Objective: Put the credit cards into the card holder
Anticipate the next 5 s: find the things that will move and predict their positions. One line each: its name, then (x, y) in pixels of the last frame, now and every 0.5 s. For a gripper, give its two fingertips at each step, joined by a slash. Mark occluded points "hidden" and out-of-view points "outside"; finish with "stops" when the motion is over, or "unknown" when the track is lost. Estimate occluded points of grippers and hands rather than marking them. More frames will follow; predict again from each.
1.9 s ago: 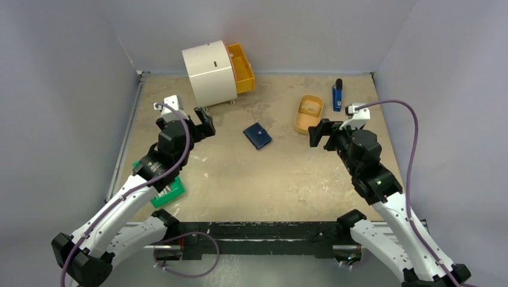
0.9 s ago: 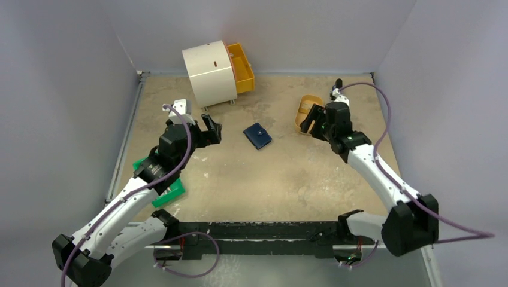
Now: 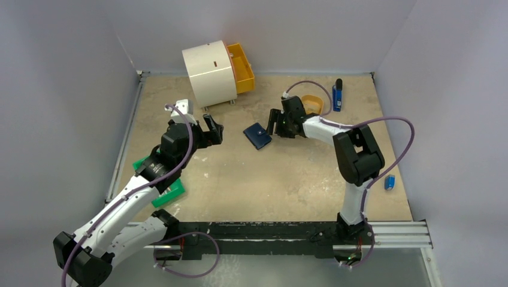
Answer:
dark blue card holder: (257, 136) (257, 136) (260, 143) (268, 163) (270, 169) stops
robot's left gripper: (199, 129)/(222, 126) (200, 129)/(222, 126) (201, 130)/(223, 127) (226, 155)/(243, 152) (235, 166)/(255, 162) (219, 154)/(240, 147) (245, 164)/(260, 160) (259, 169)/(266, 166) (265, 167)/(268, 165) (271, 162)/(272, 161) (272, 163)/(272, 163)
robot's right gripper: (267, 133)/(280, 135) (262, 134)/(269, 135) (267, 144)/(268, 144) (277, 169)/(278, 169) (279, 171)/(286, 171) (279, 155)/(294, 154) (267, 161)/(280, 158) (271, 167)/(280, 166) (271, 168)/(280, 166) (275, 167)/(285, 166) (275, 168)/(285, 167)

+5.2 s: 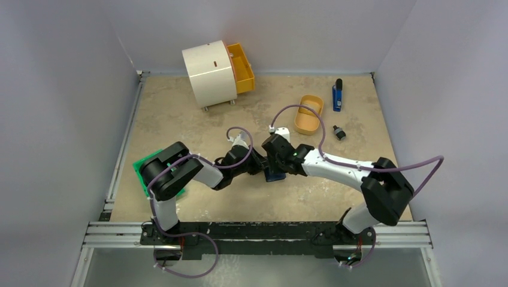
robot's right gripper: (273, 168)/(282, 166) (273, 167)/(282, 165) (275, 166)/(281, 165) (278, 164)/(278, 164) (280, 164)/(280, 164) (285, 164)/(285, 164) (279, 162)/(285, 161) (280, 161)/(287, 159) (283, 160)/(284, 160) stops

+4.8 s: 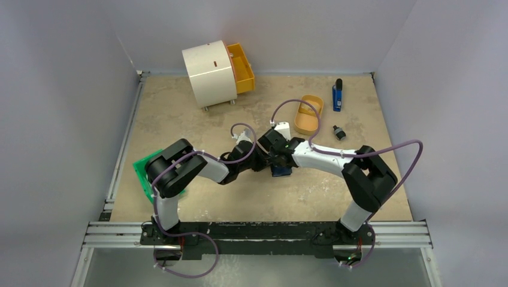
dark blue card holder: (280, 164) (280, 164) (276, 163) (277, 164) (275, 164) (274, 165) (273, 165) (272, 165) (273, 166) (274, 168) (270, 168)
robot's left gripper: (274, 161)/(274, 161) (274, 161)/(274, 161) (266, 162)/(275, 157) (257, 164)/(270, 158) (261, 160)/(274, 155) (264, 162)/(276, 158) (265, 165)/(277, 161) (265, 165)/(276, 162) (267, 165)/(269, 165) (264, 165)/(265, 165) (259, 168)/(260, 167)
robot's right gripper: (285, 159)/(285, 159) (295, 159)/(295, 159) (292, 157)/(292, 157) (285, 157)/(285, 157) (284, 157)/(284, 157) (283, 156)/(283, 156) (283, 156)/(283, 156) (283, 157)/(283, 157) (284, 158)/(284, 158) (293, 173)/(294, 173) (286, 164)/(297, 165)

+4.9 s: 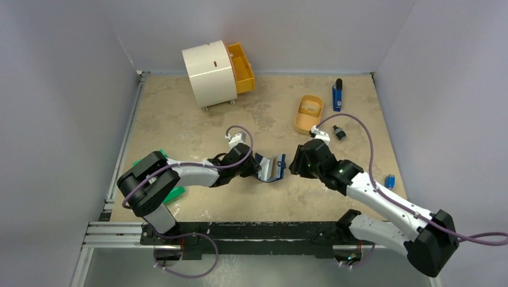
robot's left gripper: (259, 168)/(260, 167) (258, 168)/(259, 167) (258, 168)/(259, 167) (258, 168)/(259, 167) (258, 168)/(259, 167) (252, 168)/(259, 166) (250, 157)/(264, 154) (263, 166)/(277, 165) (264, 167)/(269, 167) (265, 168)/(266, 168) (263, 166)/(264, 166)
robot's right gripper: (290, 167)/(300, 168) (280, 172)/(290, 173) (281, 176)/(288, 177) (283, 175)/(288, 177) (278, 176)/(285, 177) (278, 172)/(278, 172) (278, 170)/(278, 170) (278, 170)/(278, 170) (278, 170)/(278, 170) (279, 172)/(280, 173) (279, 174)/(282, 174)

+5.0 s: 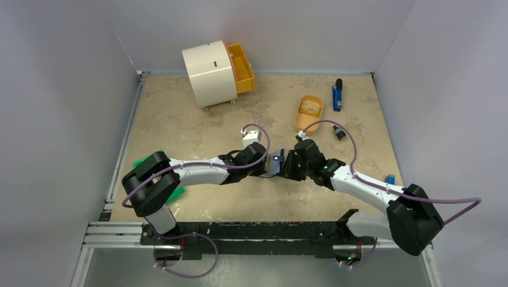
robot's left gripper: (263, 166)/(264, 166) (263, 166)/(264, 166) (263, 166)/(264, 166) (257, 166)/(262, 166) (258, 159)/(269, 159) (264, 165)/(275, 166) (266, 166)/(268, 166) (264, 166)/(265, 166) (264, 166)/(265, 166) (262, 165)/(269, 165) (260, 163)/(272, 163)

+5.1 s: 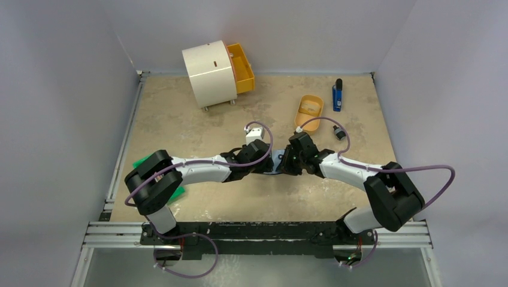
robot's left gripper: (260, 164)/(273, 164) (268, 165)/(273, 165) (267, 165)/(268, 165) (267, 165)/(268, 165) (263, 156)/(272, 156) (265, 166)/(273, 166) (253, 167)/(270, 169) (252, 162)/(264, 163) (253, 161)/(259, 161) (263, 164)/(264, 164) (264, 164)/(264, 164)

